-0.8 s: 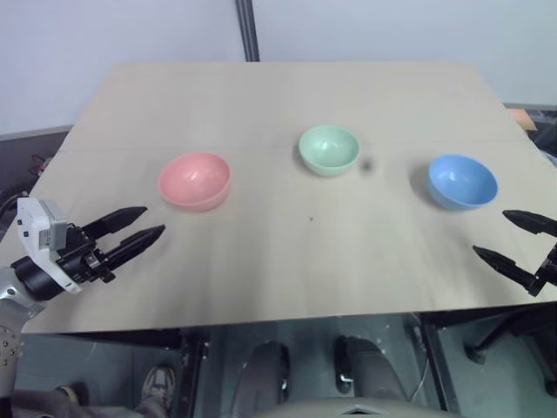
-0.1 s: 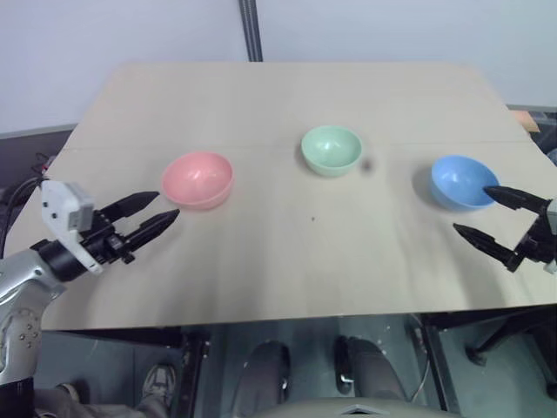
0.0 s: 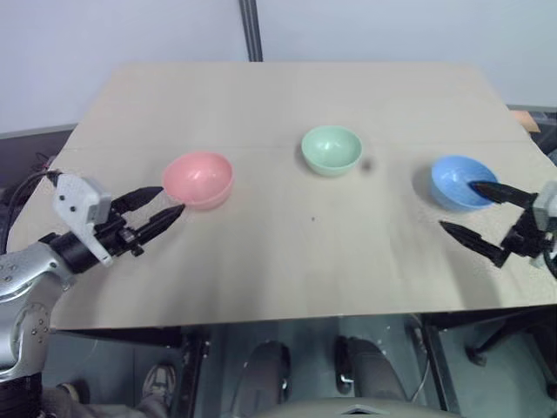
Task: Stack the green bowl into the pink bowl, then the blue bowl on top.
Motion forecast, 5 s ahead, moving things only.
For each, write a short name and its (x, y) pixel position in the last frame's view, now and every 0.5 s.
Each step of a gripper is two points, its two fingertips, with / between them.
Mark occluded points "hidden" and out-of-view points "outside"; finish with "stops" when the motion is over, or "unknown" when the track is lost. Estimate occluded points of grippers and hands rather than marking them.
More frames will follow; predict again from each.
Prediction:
pink bowl: (197, 180) (199, 178) (198, 178) (195, 180) (196, 179) (266, 180) (315, 196) (313, 206) (308, 207) stops
green bowl: (332, 150) (332, 150) (332, 150) (332, 150) (332, 150) (332, 150) (332, 150) (328, 149) (329, 149) (340, 142) (321, 155)
left gripper: (164, 188)/(185, 205) (193, 182)/(213, 200) (206, 183)/(226, 200) (210, 186)/(227, 201) (216, 193)/(227, 204) (276, 207)/(281, 215) (314, 218)/(312, 239) (271, 184)/(282, 223) (221, 180)/(238, 224) (208, 191)/(223, 236) (211, 184)/(228, 224)
right gripper: (468, 184)/(439, 221) (407, 178)/(386, 220) (386, 180)/(367, 225) (389, 182)/(370, 226) (390, 181)/(370, 225) (404, 186)/(380, 226) (420, 184)/(390, 221) (388, 159)/(366, 196) (346, 157)/(339, 185) (336, 167)/(335, 176) (325, 187)/(322, 195)

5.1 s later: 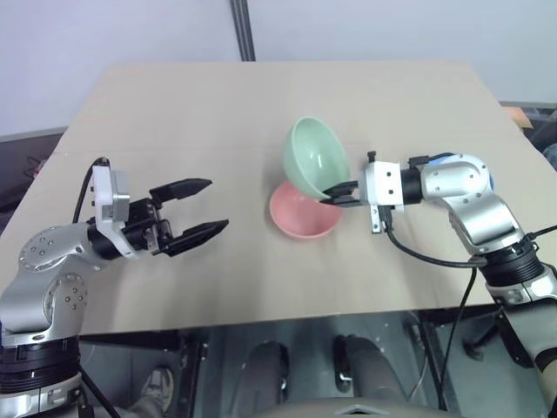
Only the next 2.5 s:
green bowl: (316, 159) (306, 193) (312, 198) (312, 198) (313, 197) (317, 198)
blue bowl: (460, 179) (464, 181) (461, 177) (450, 168) (375, 178) (321, 192)
left gripper: (212, 182)/(229, 221) (228, 178)/(243, 217) (247, 177)/(260, 215) (247, 180)/(261, 218) (244, 180)/(261, 215) (239, 182)/(259, 214)
right gripper: (322, 192)/(319, 201) (352, 177)/(346, 205) (439, 167)/(421, 180) (425, 174)/(418, 181) (370, 175)/(360, 199) (350, 174)/(335, 212)

